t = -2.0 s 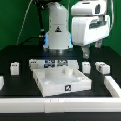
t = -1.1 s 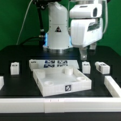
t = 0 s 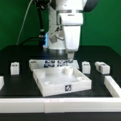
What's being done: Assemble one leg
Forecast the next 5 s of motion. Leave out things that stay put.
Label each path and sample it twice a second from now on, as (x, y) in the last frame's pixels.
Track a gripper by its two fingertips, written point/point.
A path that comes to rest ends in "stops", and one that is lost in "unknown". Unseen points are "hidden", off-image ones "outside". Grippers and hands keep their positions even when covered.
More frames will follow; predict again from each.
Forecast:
white square tabletop: (61, 80) (61, 80) (61, 80) (61, 80) (61, 80) (60, 81) (65, 82) (73, 85) (78, 87) (80, 87) (83, 88)
gripper: (71, 62)/(69, 59) (63, 64)/(59, 60) (62, 70)/(57, 65) (61, 75)/(57, 69) (60, 73)/(58, 71) (59, 72)/(59, 72) (62, 72)/(62, 72) (74, 75)/(74, 75) (86, 79)/(85, 79) (87, 80)/(87, 79) (88, 82)/(86, 77)

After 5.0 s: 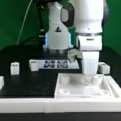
white table leg with tags: (103, 67) (103, 67) (103, 67) (103, 67) (103, 67) (103, 67) (103, 67) (103, 67) (103, 67) (100, 67) (101, 66)
gripper: (88, 82)/(86, 77) (88, 83)/(86, 76) (93, 70)/(94, 65) (90, 70)/(100, 65) (96, 67)/(112, 65) (94, 66)/(110, 63) (95, 64)/(110, 64) (94, 67)/(109, 66) (94, 67)/(109, 66) (98, 67)/(105, 67) (98, 66)/(105, 66)

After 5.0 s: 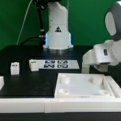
white table leg with tags: (101, 66) (104, 60) (101, 60) (103, 62) (106, 63) (111, 68) (108, 68) (105, 71) (105, 75) (107, 80) (107, 81)
gripper: (98, 66)/(105, 66) (101, 55)/(108, 55) (101, 61)/(108, 60) (96, 54)/(104, 53) (97, 59)/(105, 58) (105, 64)/(114, 62) (103, 64)/(111, 63) (96, 67)/(105, 66) (98, 70)/(108, 69) (100, 74)/(109, 73) (101, 77)/(110, 76)

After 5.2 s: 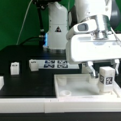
white square tabletop: (82, 88) (82, 88) (82, 88) (82, 88) (82, 88) (82, 88) (83, 88) (85, 87) stops
gripper: (98, 78)/(112, 76) (95, 78)/(114, 76) (95, 76)/(114, 74) (98, 76)/(117, 72) (96, 76)/(117, 73) (100, 76)/(112, 74) (101, 75)/(112, 75) (103, 74)/(113, 76) (105, 73)/(117, 76) (100, 74)/outside (102, 76)/(120, 73)

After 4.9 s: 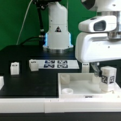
white square tabletop: (85, 87) (85, 87) (85, 86) (85, 86) (85, 86) (85, 86) (84, 86) (83, 86) (83, 85) stops
gripper: (101, 76)/outside (104, 76)/(117, 74) (104, 75)/(114, 75) (103, 74)/(113, 76) (100, 74)/(116, 78) (98, 74)/outside (99, 77)/(117, 74) (104, 76)/(112, 75) (102, 74)/(112, 76) (101, 73)/(112, 77) (96, 74)/(119, 77)

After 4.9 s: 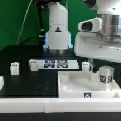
gripper: (97, 73)/(120, 77) (97, 77)/(117, 74) (100, 76)/(115, 71) (103, 75)/(111, 73) (103, 73)/(114, 75) (103, 73)/(112, 75) (96, 73)/(118, 77) (97, 75)/(120, 75) (100, 77)/(119, 73) (105, 76)/(113, 74) (103, 75)/(113, 75)

